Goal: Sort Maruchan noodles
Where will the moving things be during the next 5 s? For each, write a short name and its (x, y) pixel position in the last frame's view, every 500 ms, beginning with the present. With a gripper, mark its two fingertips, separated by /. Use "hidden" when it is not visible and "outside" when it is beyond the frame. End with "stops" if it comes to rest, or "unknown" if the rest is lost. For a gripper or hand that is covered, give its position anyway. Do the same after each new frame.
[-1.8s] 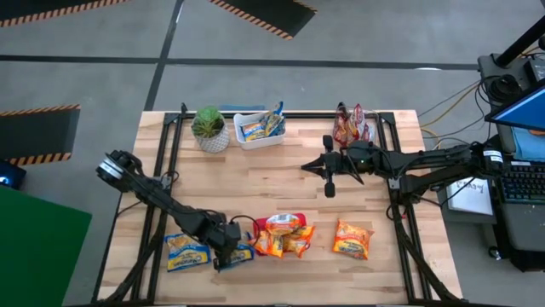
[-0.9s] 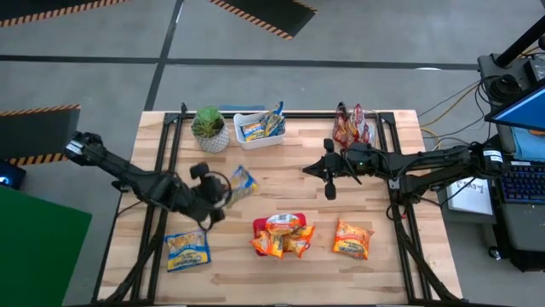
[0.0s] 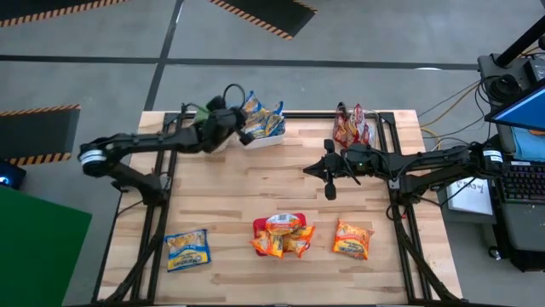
blue noodle packet: (252, 112) (252, 124) stops
orange noodle packet: (353, 240) (353, 240) (353, 240) (353, 240) (353, 240) (353, 240) (353, 240) (346, 231) (332, 210) (310, 176) (310, 175)
robot's left gripper: (245, 111)/(245, 111) (249, 112)/(249, 112) (243, 117)/(244, 118) (242, 117)/(246, 124) (258, 152)/(260, 160) (263, 180)/(262, 188) stops
robot's right gripper: (303, 171)/(303, 171) (303, 171)/(303, 171) (304, 172)/(304, 172) (304, 172)/(304, 172) (303, 171)/(303, 171) (313, 193)/(313, 193) (340, 224)/(340, 224) (360, 242)/(360, 242) (326, 196)/(326, 196) (319, 178)/(320, 177) (309, 181)/(316, 170)

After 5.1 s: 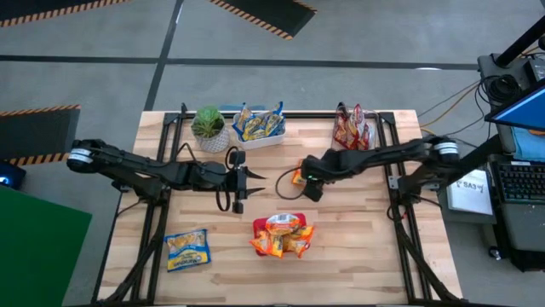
orange noodle packet: (310, 175) (310, 175) (310, 174) (306, 175) (297, 190) (287, 216) (283, 224) (282, 229) stops
robot's left gripper: (264, 179)/(264, 187) (264, 179)/(264, 187) (264, 179)/(264, 187) (263, 178)/(263, 185) (261, 177)/(261, 185) (251, 175)/(251, 183) (253, 193)/(252, 202) (256, 209)/(255, 218) (260, 220)/(259, 228) (270, 231)/(268, 239) (274, 240)/(274, 240)
robot's right gripper: (310, 183)/(317, 170) (308, 188)/(314, 175) (309, 182)/(310, 180) (306, 176)/(306, 176) (297, 203)/(297, 203) (289, 220)/(289, 220) (285, 226)/(285, 224) (285, 238)/(285, 237) (286, 246)/(285, 240) (285, 244)/(285, 237) (285, 242)/(285, 242)

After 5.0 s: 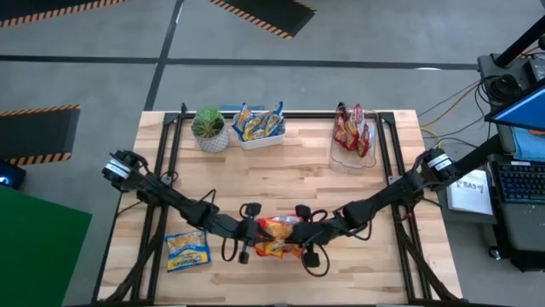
robot's left gripper: (274, 240)/(274, 240) (271, 234)/(271, 234) (270, 230)/(270, 230) (269, 227)/(269, 227) (268, 244)/(268, 244) (264, 242)/(264, 242) (272, 228)/(272, 228) (273, 223)/(273, 223) (271, 224)/(271, 224) (266, 248)/(266, 248) (270, 245)/(270, 245)
robot's right gripper: (285, 242)/(285, 242) (285, 238)/(285, 237) (285, 233)/(285, 233) (286, 232)/(286, 232) (289, 244)/(289, 244) (291, 244)/(291, 243) (290, 237)/(290, 237) (292, 226)/(292, 225) (291, 229)/(291, 228) (298, 250)/(298, 249) (295, 243)/(295, 243)

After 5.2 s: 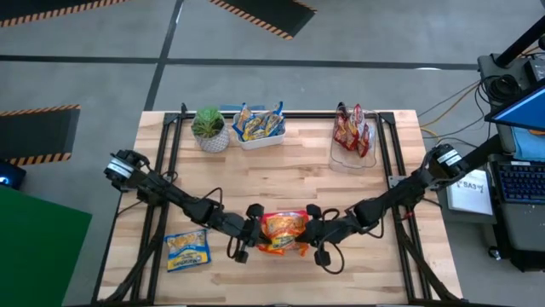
blue noodle packet: (187, 250) (187, 250) (187, 250) (187, 250) (187, 250) (187, 250) (187, 250) (210, 224) (232, 198) (255, 172) (254, 172)
robot's left gripper: (271, 243)/(271, 243) (268, 241)/(268, 241) (273, 230)/(273, 230) (273, 224)/(273, 224) (268, 223)/(268, 223) (230, 235)/(230, 235) (192, 241)/(192, 241) (227, 200)/(227, 200) (254, 206)/(254, 206) (255, 178)/(256, 181) (252, 177)/(254, 190)
robot's right gripper: (295, 241)/(295, 241) (297, 241)/(297, 241) (291, 235)/(291, 234) (292, 229)/(292, 229) (294, 225)/(294, 225) (300, 213)/(300, 213) (313, 197)/(313, 197) (317, 196)/(317, 195) stops

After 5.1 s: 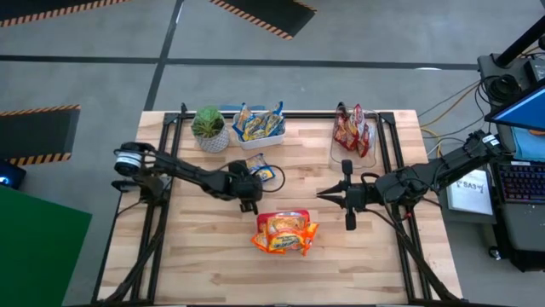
blue noodle packet: (254, 172) (254, 172) (256, 169) (258, 158) (251, 129) stops
robot's left gripper: (251, 177)/(253, 189) (250, 179)/(252, 187) (254, 179)/(254, 180) (260, 150)/(260, 150) (256, 118)/(256, 118) (255, 119)/(255, 119) (252, 118)/(254, 119) (251, 104)/(260, 110) (257, 128)/(259, 135) (254, 128)/(255, 128) (258, 131)/(258, 131)
robot's right gripper: (317, 196)/(317, 195) (317, 195)/(317, 195) (317, 195)/(317, 195) (317, 195)/(317, 195) (317, 195)/(317, 195) (318, 194)/(318, 194) (317, 185)/(317, 185) stops

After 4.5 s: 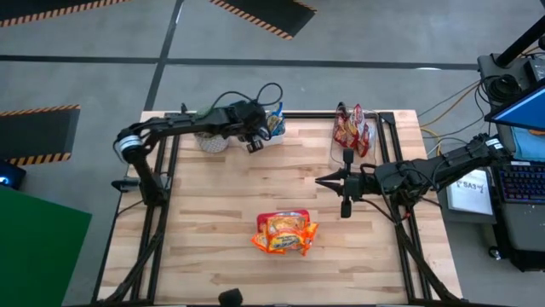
robot's left gripper: (254, 128)/(255, 128) (258, 131)/(258, 131) (266, 122)/(266, 122) (267, 119)/(267, 119) (267, 130)/(267, 130) (256, 129)/(256, 129) (253, 128)/(253, 128) (250, 155)/(250, 155) (221, 159)/(221, 159) (214, 161)/(214, 161) (217, 170)/(217, 170)
robot's right gripper: (316, 181)/(316, 181) (316, 181)/(316, 181) (316, 181)/(316, 181) (316, 181)/(316, 181) (316, 181)/(316, 181) (316, 181)/(316, 181) (317, 181)/(317, 181) (335, 174)/(335, 174) (345, 174)/(346, 174) (353, 167)/(353, 167) (349, 166)/(349, 166)

